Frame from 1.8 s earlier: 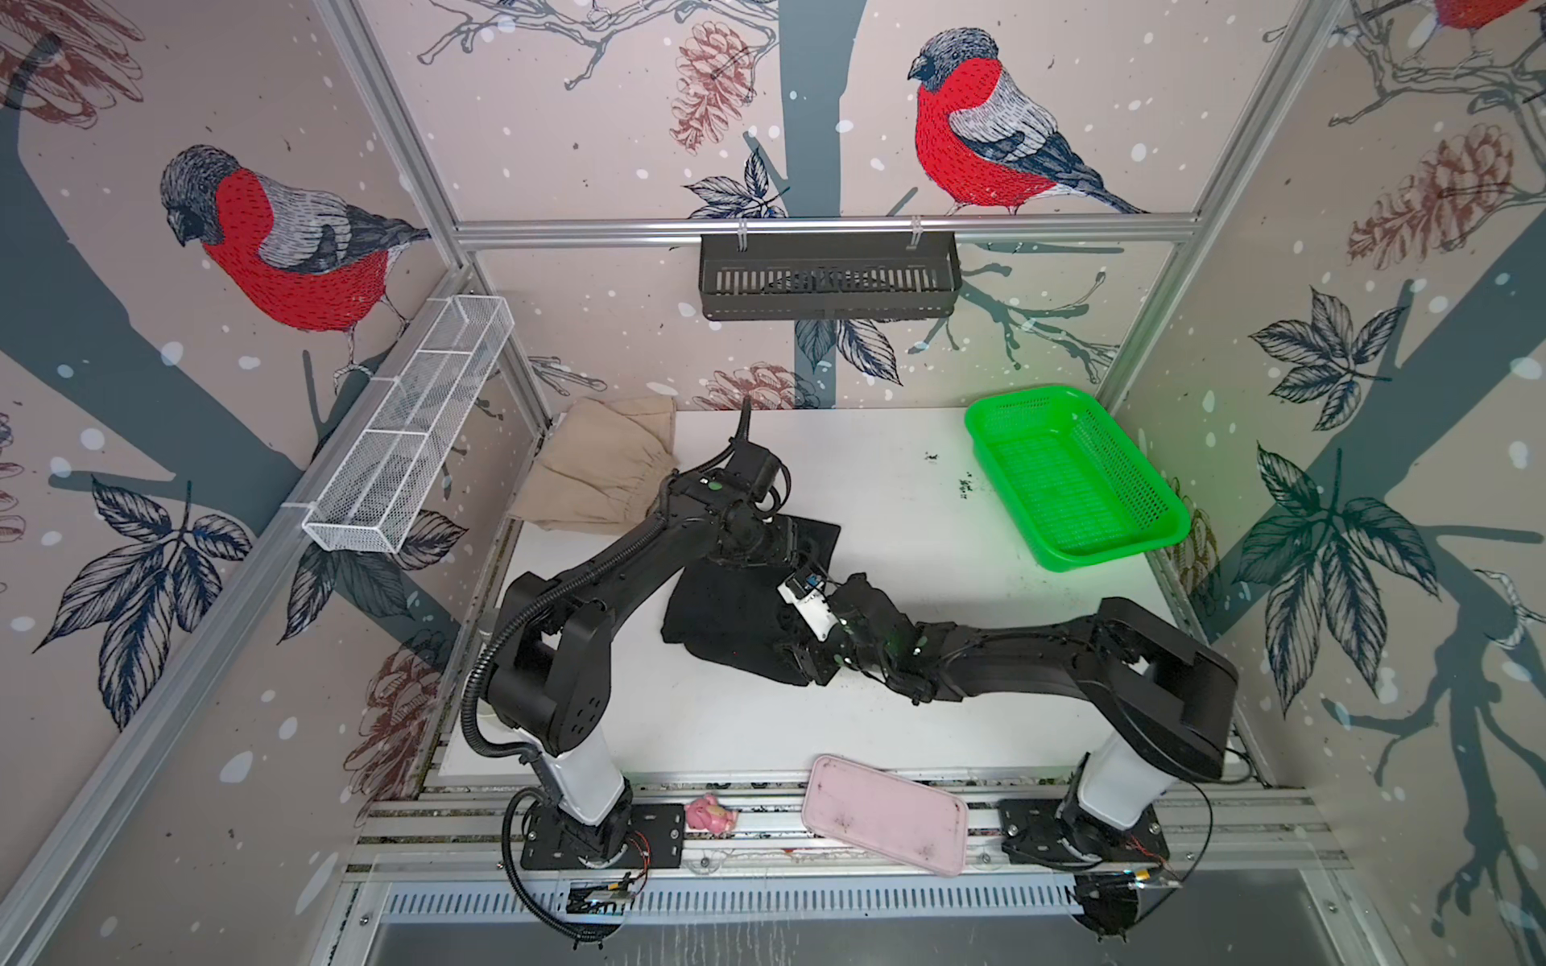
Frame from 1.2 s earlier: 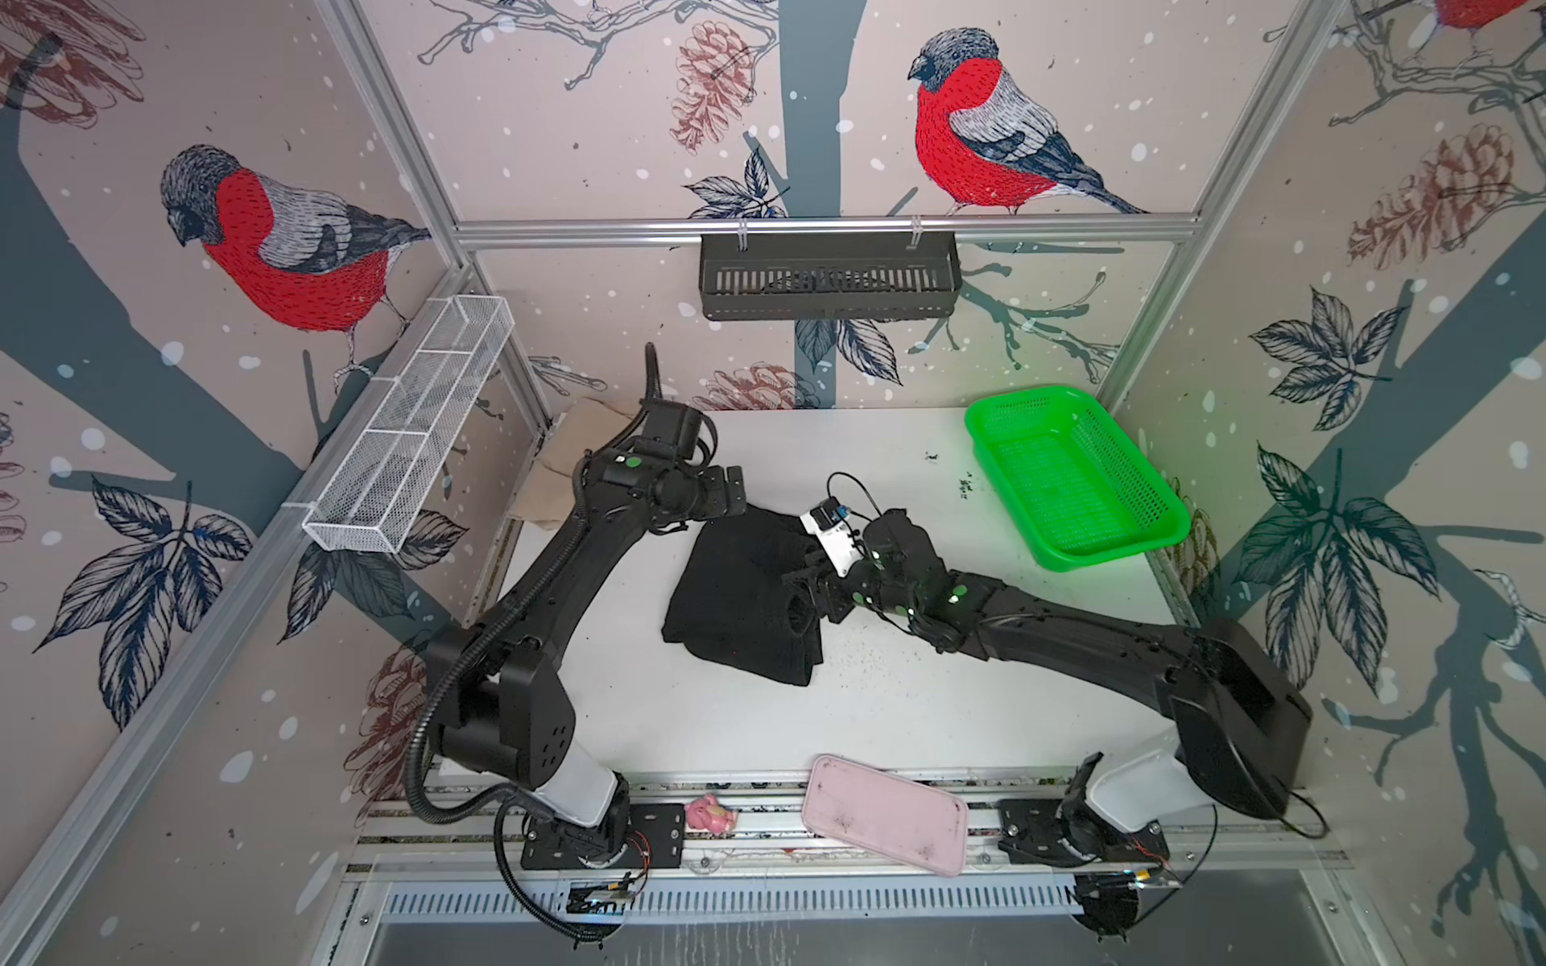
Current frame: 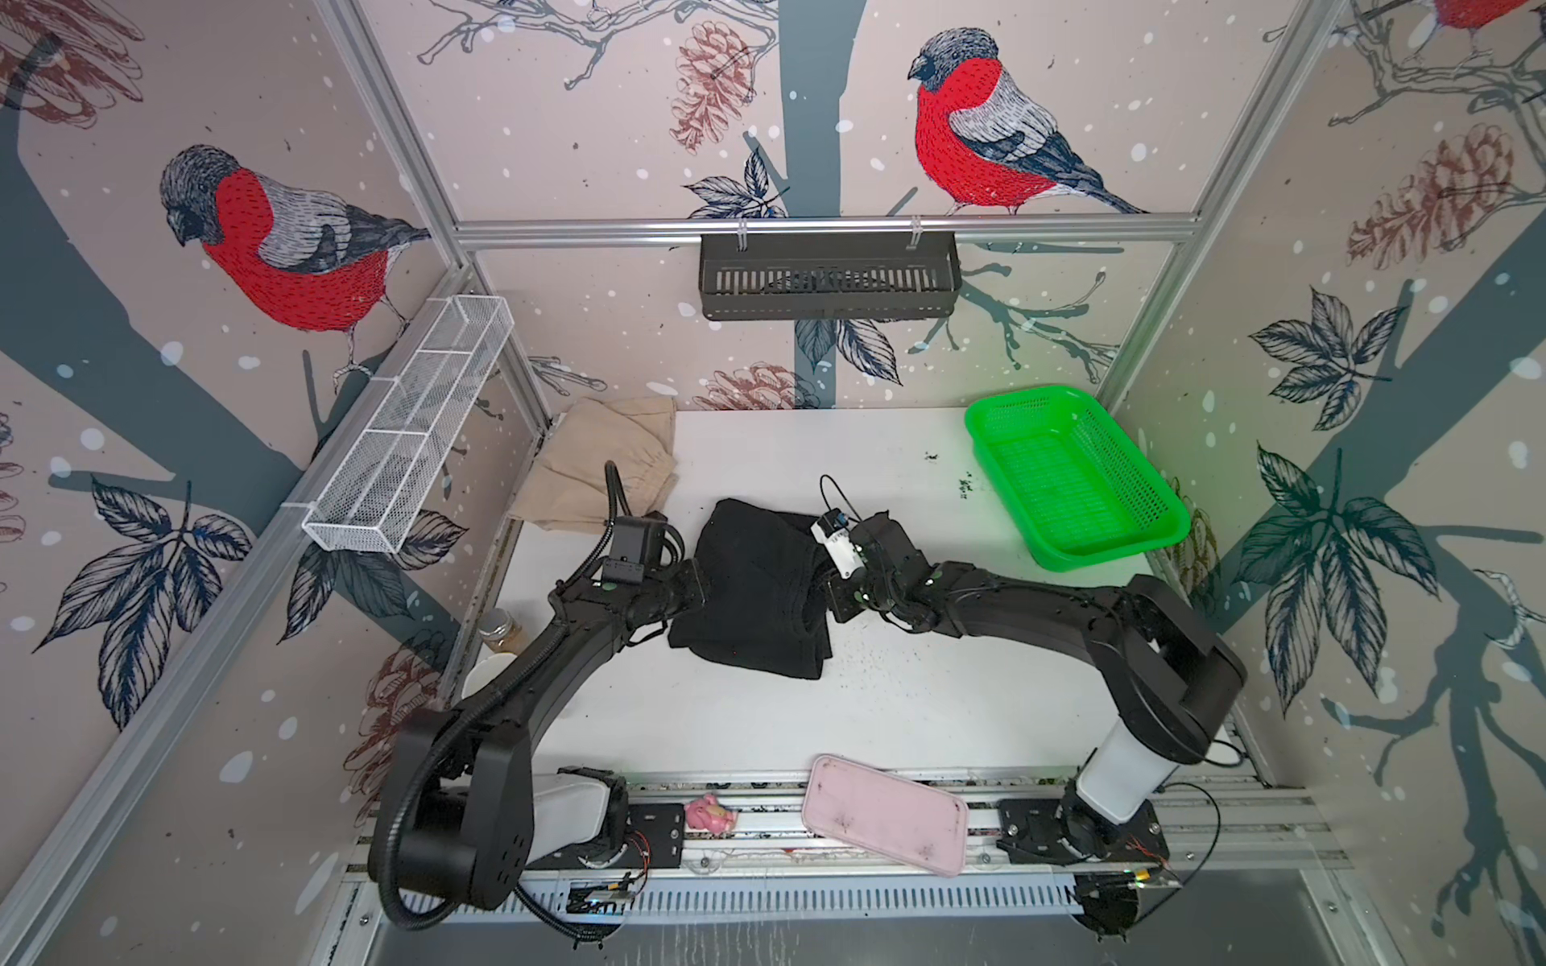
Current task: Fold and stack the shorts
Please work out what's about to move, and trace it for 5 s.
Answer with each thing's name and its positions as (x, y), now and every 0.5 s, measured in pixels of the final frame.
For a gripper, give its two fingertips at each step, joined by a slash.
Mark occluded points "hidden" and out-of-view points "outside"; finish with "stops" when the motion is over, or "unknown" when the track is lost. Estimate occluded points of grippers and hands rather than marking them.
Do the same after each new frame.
black shorts: (754, 589) (787, 587) (821, 586) (841, 584) (841, 584) (841, 584) (841, 584) (841, 584) (841, 584) (862, 587) (865, 589)
tan shorts: (599, 466) (599, 466) (599, 466) (602, 469) (632, 491) (671, 519) (692, 553) stops
left gripper: (703, 599)/(698, 570) (703, 547)/(698, 518) (703, 495)/(698, 466) (683, 461)/(678, 433) (693, 485)/(685, 459) (725, 519)/(714, 495) (759, 532)/(745, 508) (775, 524)/(765, 500) (792, 541)/(792, 517) (819, 558)/(819, 536) (829, 568)/(829, 551)
right gripper: (824, 606)/(816, 580) (840, 609)/(835, 581) (857, 612)/(854, 583) (874, 611)/(871, 582) (889, 602)/(886, 571) (903, 593)/(903, 560) (902, 603)/(902, 575) (899, 602)/(899, 576) (903, 599)/(903, 575) (925, 599)/(925, 580) (930, 601)/(930, 582)

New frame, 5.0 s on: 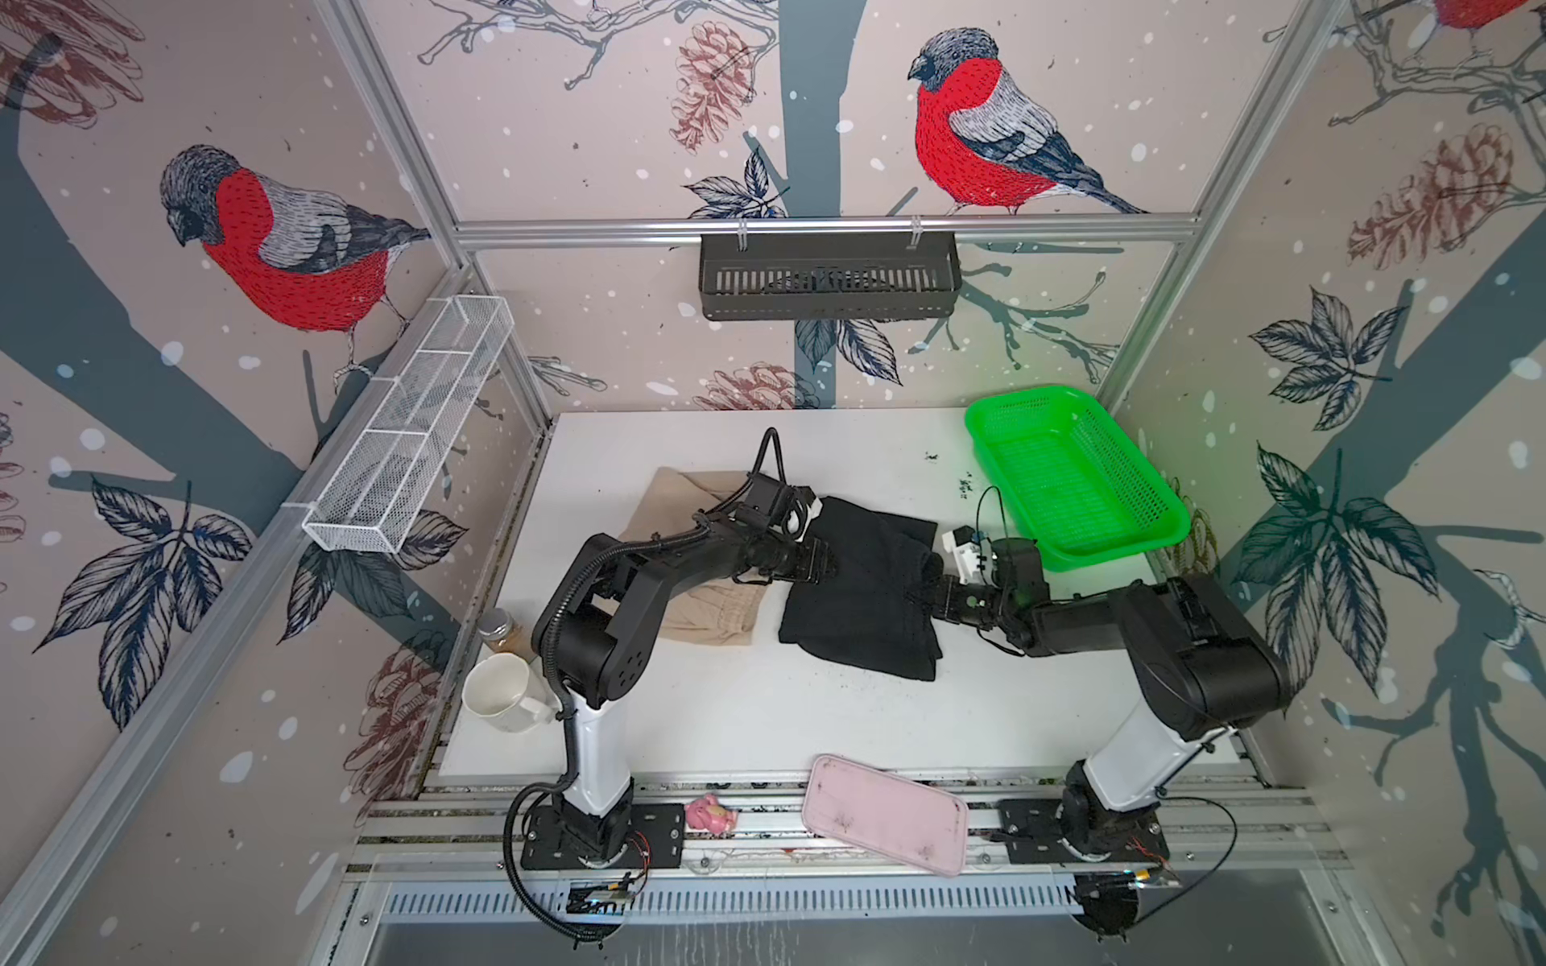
black shorts: (865, 589) (846, 587) (780, 543) (710, 540) (687, 554) (664, 551) stops
tan shorts: (696, 560) (696, 560) (681, 563) (679, 561) (677, 557) (669, 555) stops
left gripper: (829, 568)/(829, 551) (824, 541)/(824, 529) (749, 495)/(749, 483) (673, 494)/(674, 482) (660, 499)/(661, 483) (656, 498)/(654, 466) (646, 540)/(636, 505) (675, 551)/(666, 520) (699, 594)/(691, 562) (713, 579)/(706, 544) (731, 594)/(731, 559)
right gripper: (930, 601)/(930, 582) (911, 597)/(911, 584) (843, 546)/(843, 534) (777, 533)/(777, 521) (754, 554)/(754, 540) (739, 549)/(737, 529) (721, 525)/(714, 503) (737, 528)/(731, 509) (737, 530)/(732, 511) (764, 523)/(752, 500) (840, 539)/(823, 506)

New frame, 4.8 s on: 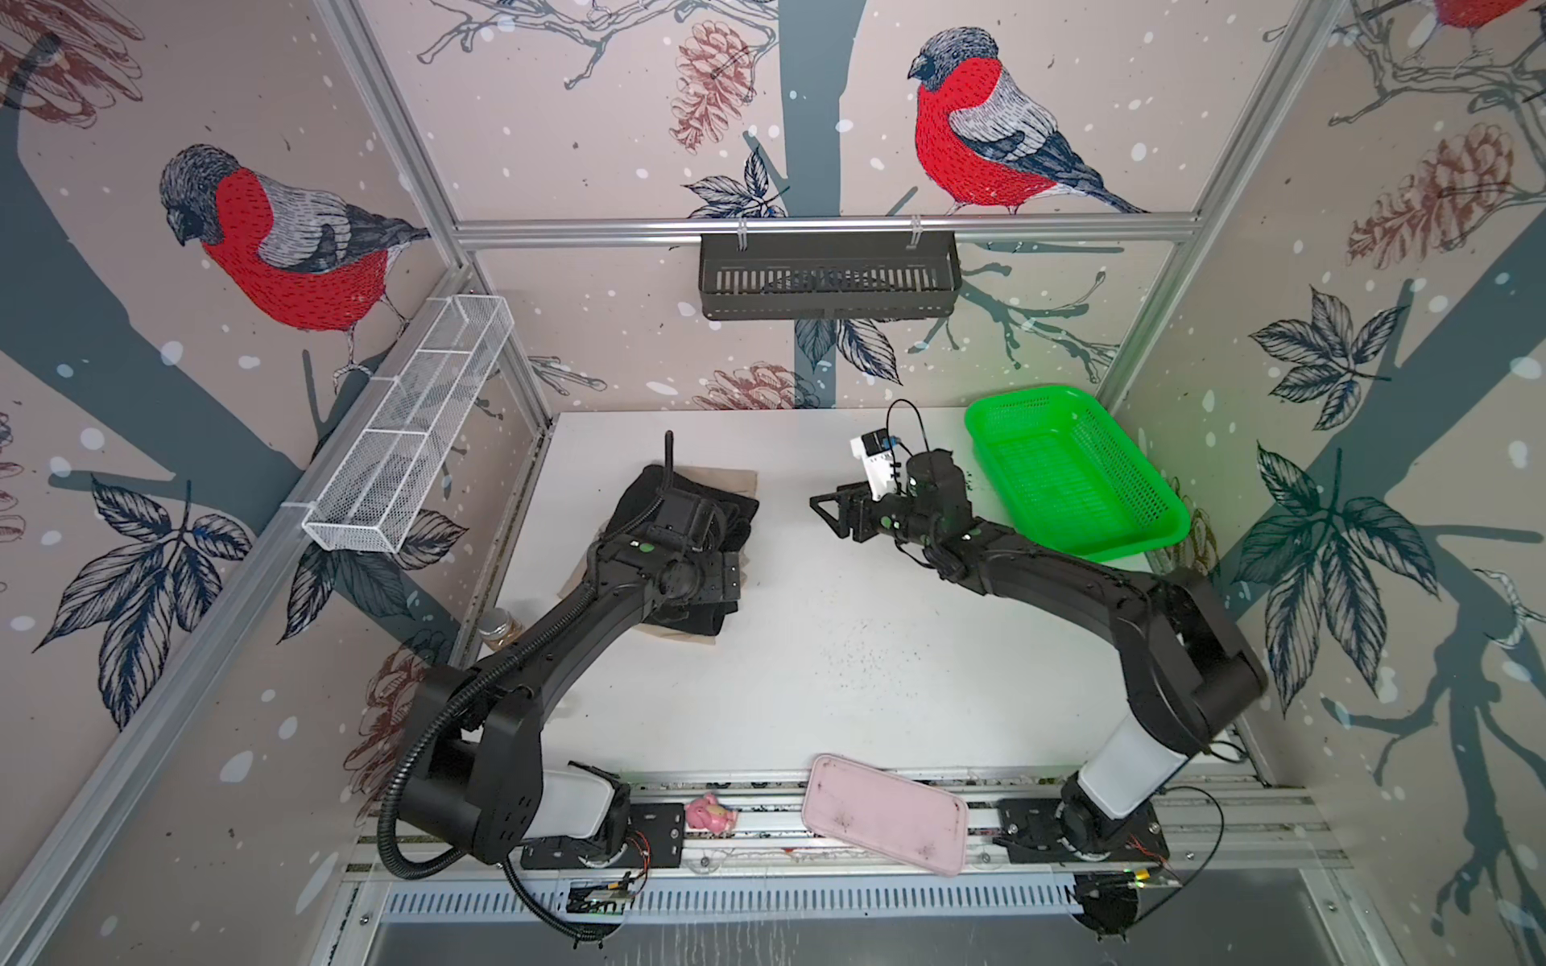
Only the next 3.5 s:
black shorts: (669, 551) (647, 532) (621, 501) (604, 478) stops
tan shorts: (669, 555) (650, 535) (624, 503) (606, 478) stops
left gripper: (737, 597)/(737, 560) (719, 589)/(718, 557) (701, 562)/(700, 533) (660, 546)/(680, 518) (593, 568)/(655, 543) (563, 575)/(646, 554) (571, 567)/(655, 548) (575, 565)/(655, 548)
right gripper: (829, 531)/(812, 500) (863, 553)/(845, 519) (879, 565)/(860, 530) (906, 563)/(894, 530) (969, 560)/(973, 526) (1013, 571)/(1023, 538) (1010, 581)/(1022, 547) (998, 597)/(1007, 555)

